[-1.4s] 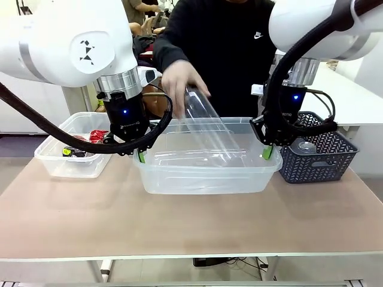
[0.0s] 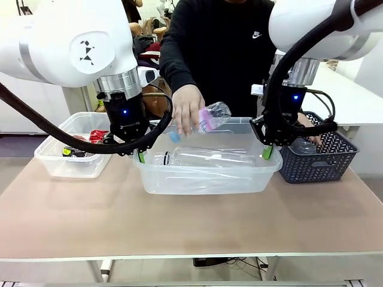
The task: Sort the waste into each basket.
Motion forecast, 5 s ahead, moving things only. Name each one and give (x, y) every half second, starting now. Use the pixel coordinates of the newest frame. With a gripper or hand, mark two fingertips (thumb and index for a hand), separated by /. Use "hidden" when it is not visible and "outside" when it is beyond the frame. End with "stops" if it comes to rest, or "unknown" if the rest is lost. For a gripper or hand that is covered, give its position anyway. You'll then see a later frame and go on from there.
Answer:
clear plastic bin: (207, 157) (207, 157) (207, 157) (207, 157) (207, 157) (207, 157) (207, 157) (202, 147) (189, 132) stops
large clear plastic bottle: (206, 160) (206, 163) (206, 167) (206, 169) (206, 169) (206, 169) (206, 169) (202, 159) (189, 143) stops
small bottle with pink label and blue cap: (202, 121) (207, 135) (212, 148) (216, 156) (216, 154) (216, 154) (216, 154) (212, 146) (203, 132) stops
short clear plastic jar: (304, 148) (263, 130) (221, 111) (189, 119) (175, 151) (175, 151) (175, 151) (171, 141) (166, 126) stops
hand on the left: (203, 114)/(196, 130) (203, 106)/(200, 121) (203, 99)/(204, 112) (201, 104)/(204, 115) (212, 101)/(217, 105) (194, 105)/(199, 111) (159, 102)/(162, 121) (151, 94)/(164, 117) (149, 96)/(159, 117) (151, 98)/(160, 119) (151, 99)/(160, 119)
hand on the right: (306, 139)/(320, 145) outside outside outside outside outside (244, 97)/(242, 123) (242, 101)/(232, 126) (232, 104)/(224, 123) stops
robot's left gripper: (143, 163)/(142, 163) (143, 163)/(142, 163) (143, 163)/(141, 163) (143, 163)/(141, 164) (143, 163)/(141, 164) (143, 163)/(141, 164) (143, 163)/(141, 164) (141, 154)/(139, 154) (138, 134)/(137, 134) stops
robot's right gripper: (268, 159)/(266, 159) (268, 159)/(266, 159) (268, 159)/(266, 159) (268, 159)/(266, 159) (268, 159)/(266, 159) (268, 159)/(266, 159) (268, 159)/(266, 159) (260, 153)/(258, 153) (240, 137)/(239, 137) stops

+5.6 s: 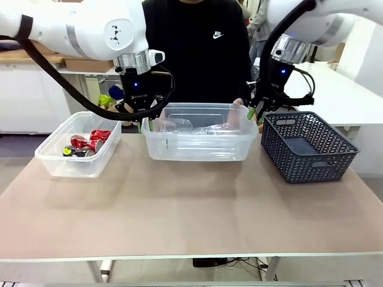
clear plastic bin: (199, 132) (198, 132) (197, 132) (196, 133) (196, 133) (193, 123) (161, 137) (139, 145) stops
large clear plastic bottle: (199, 142) (198, 143) (197, 143) (197, 143) (196, 143) (193, 132) (156, 143) (130, 148) stops
small bottle with pink label and blue cap: (212, 132) (211, 132) (209, 132) (209, 133) (209, 133) (208, 124) (175, 139) (153, 147) stops
short clear plastic jar: (176, 127) (175, 128) (174, 128) (174, 129) (174, 129) (175, 120) (162, 126) (152, 130) stops
hand on the left: (156, 102)/(164, 121) (155, 103)/(163, 122) (155, 104)/(163, 122) (156, 105)/(163, 123) (157, 106)/(163, 123) (157, 96)/(157, 113) (158, 107)/(154, 117) (155, 110)/(150, 118) outside outside (179, 129)/(177, 135)
hand on the right: (236, 103)/(230, 123) (234, 104)/(229, 124) (233, 104)/(228, 124) (233, 105)/(228, 125) (233, 106)/(227, 125) (234, 97)/(230, 116) (194, 125)/(191, 145) (175, 133)/(173, 150) (230, 127)/(229, 133) (242, 127)/(245, 134) (251, 131)/(254, 137)
robot's left gripper: (158, 127)/(135, 130) (157, 106)/(133, 111) (160, 110)/(132, 120) (162, 106)/(134, 116) (167, 113)/(137, 122) (141, 133)/(109, 144) (144, 118)/(119, 137) (39, 24)/(62, 80) (45, 26)/(66, 81) stops
robot's right gripper: (257, 121)/(248, 119) (263, 115)/(243, 106) (267, 124)/(242, 114) (267, 118)/(242, 108) (296, 119)/(272, 108) (357, 126)/(335, 109) (354, 121)/(340, 93) outside outside stops

